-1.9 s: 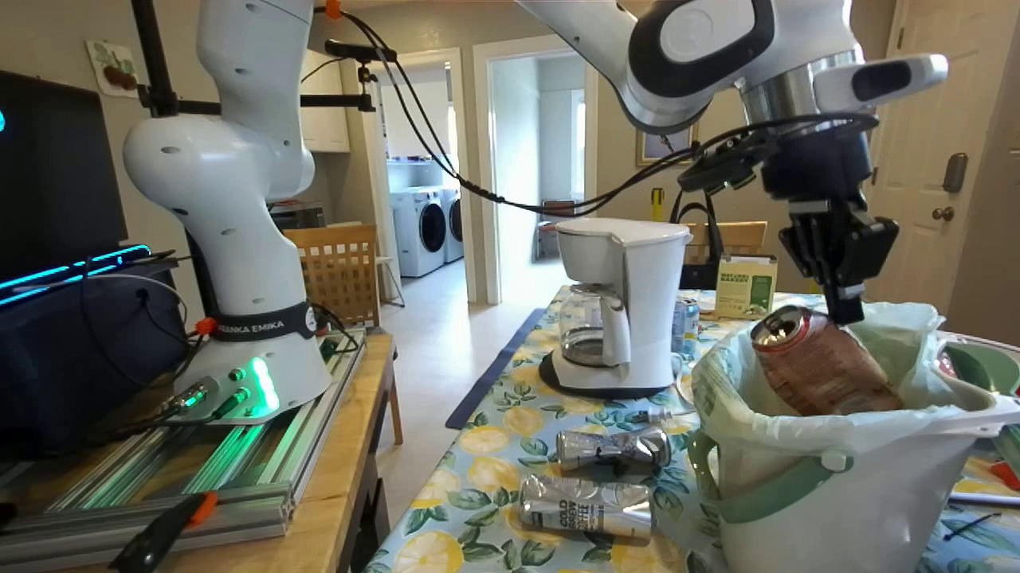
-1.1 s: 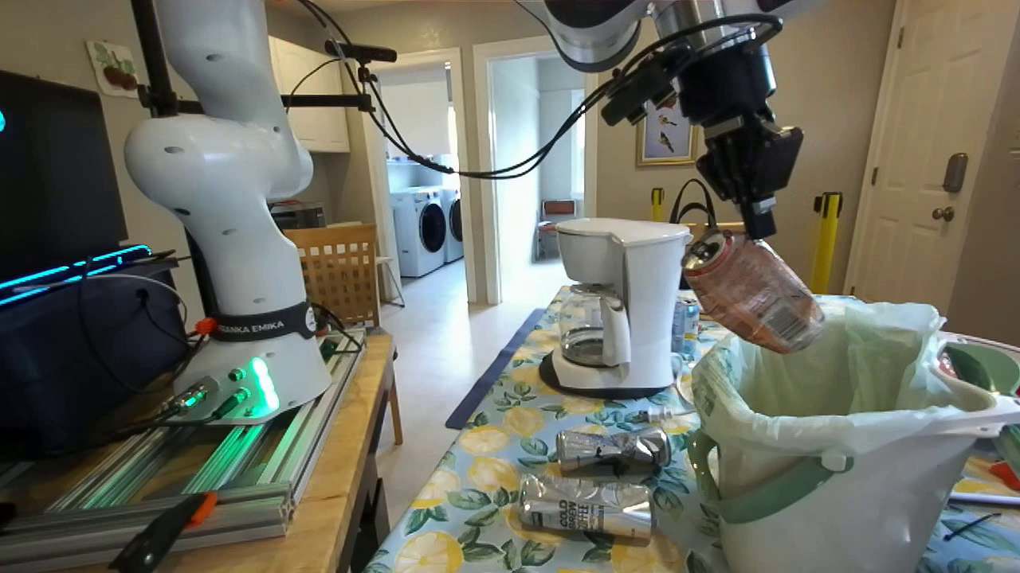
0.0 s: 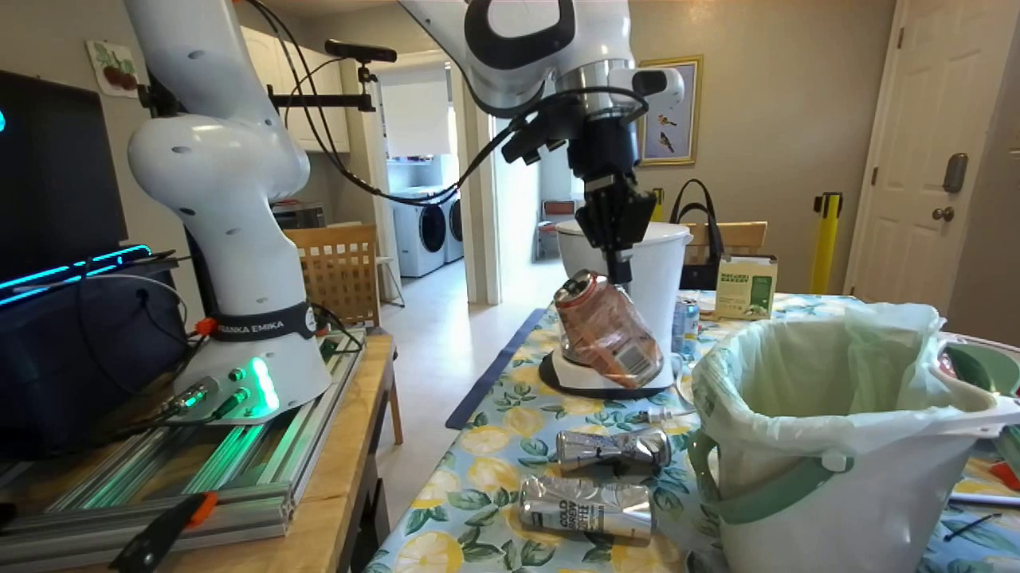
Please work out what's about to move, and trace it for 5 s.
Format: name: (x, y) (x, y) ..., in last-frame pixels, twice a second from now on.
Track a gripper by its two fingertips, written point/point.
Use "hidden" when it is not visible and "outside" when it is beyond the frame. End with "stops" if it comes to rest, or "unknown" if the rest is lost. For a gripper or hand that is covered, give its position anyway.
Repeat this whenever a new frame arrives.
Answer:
dented orange can: (607, 329) (585, 365) (578, 417) (572, 470) (562, 513) (541, 524) (519, 536) (505, 544) stops
gripper: (623, 282)/(622, 282) (602, 315)/(601, 315) (588, 366)/(587, 366) (593, 420)/(592, 420) (592, 447)/(590, 447) (613, 452)/(583, 450) (671, 404)/(609, 407) (767, 319)/(704, 327) (829, 324)/(764, 319) (841, 381)/(777, 364) (838, 406)/(773, 385)

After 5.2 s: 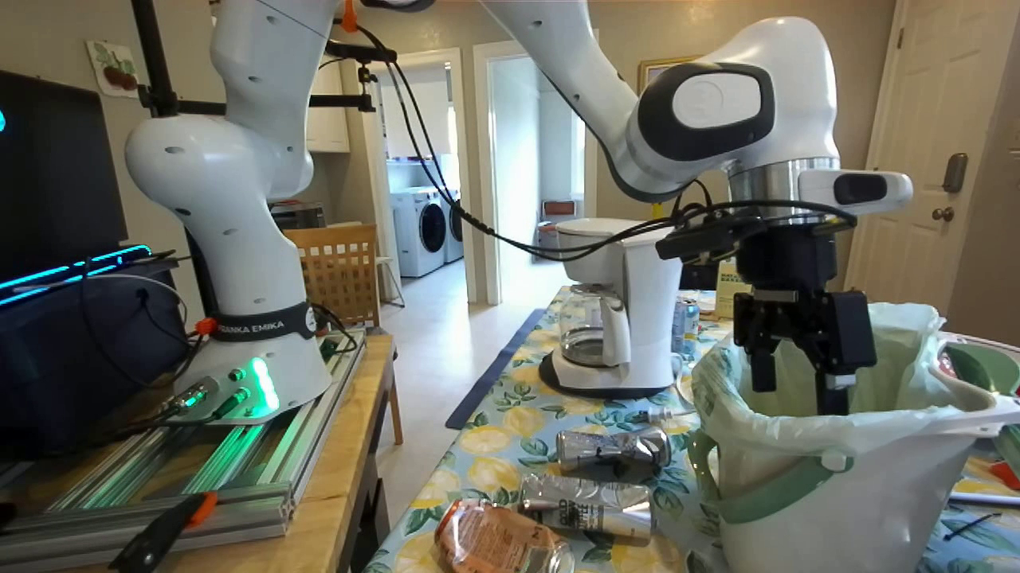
tall peach Monster can: hidden hidden hidden hidden hidden hidden hidden hidden (838, 374) (796, 334) (709, 303)
gripper: (830, 415)/(767, 392) (817, 434)/(756, 408) (826, 449)/(762, 421) (824, 464)/(760, 434) (816, 475)/(753, 443) (808, 482)/(752, 451) (797, 488)/(757, 465) (817, 458)/(773, 439) (837, 374)/(790, 368) (794, 279)/(750, 291) (690, 249)/(658, 267)

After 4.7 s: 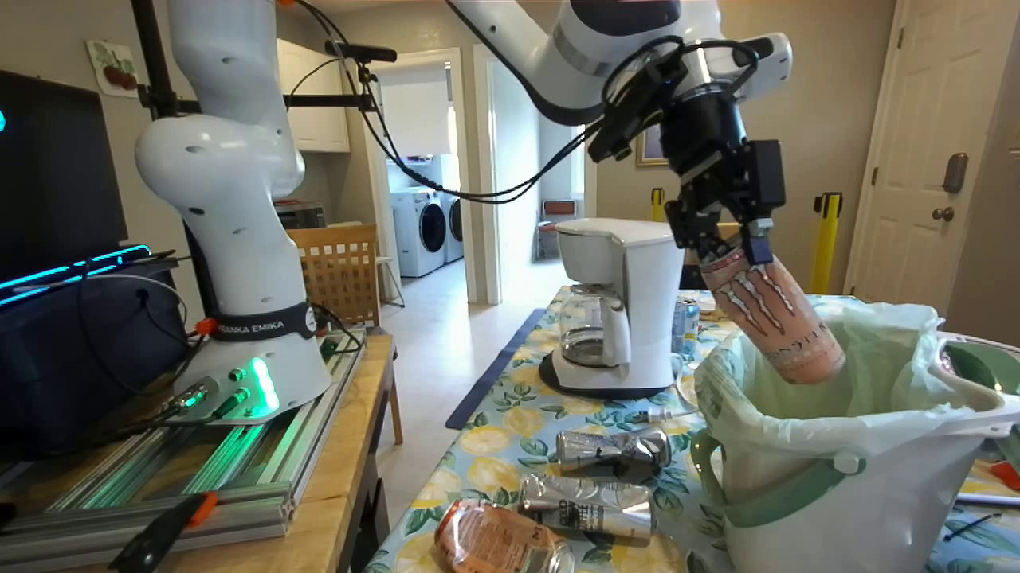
tall peach Monster can: (773, 312) (677, 299) (624, 316) (575, 336) (566, 371) (575, 400) (566, 426) (538, 460) (526, 487) (523, 507) (501, 540)
gripper: (759, 262)/(718, 278) (660, 250)/(632, 268) (605, 256)/(583, 273) (559, 280)/(541, 298) (538, 307)/(518, 326) (563, 346)/(538, 357) (550, 365)/(530, 373) (520, 402)/(503, 405) (512, 427)/(496, 428) (512, 442)/(494, 442) (523, 452)/(495, 451)

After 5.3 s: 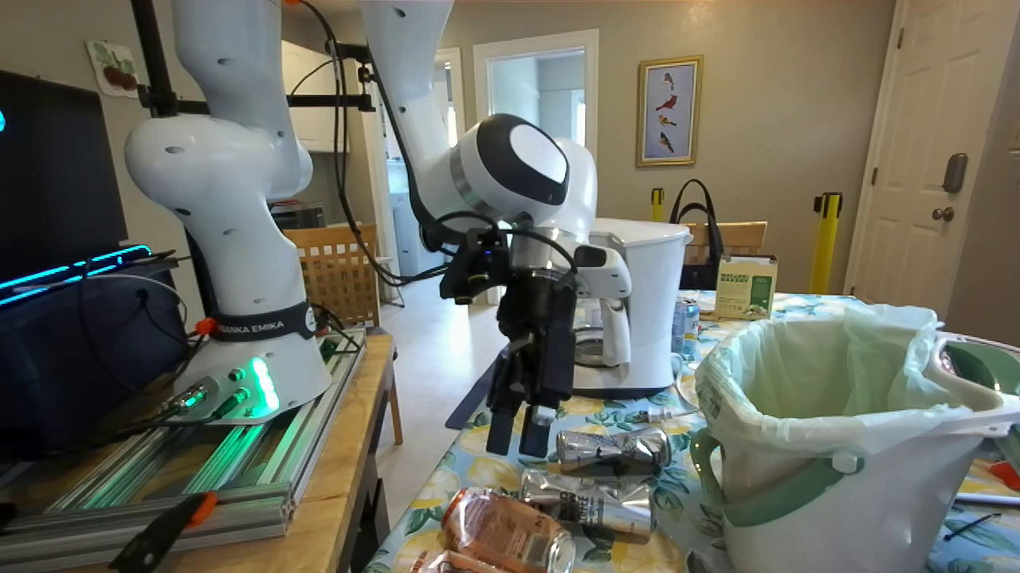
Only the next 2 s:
gripper: (533, 453)/(501, 453) (554, 446)/(526, 444) (581, 396)/(571, 383) (610, 343)/(604, 327) (624, 315)/(617, 303)

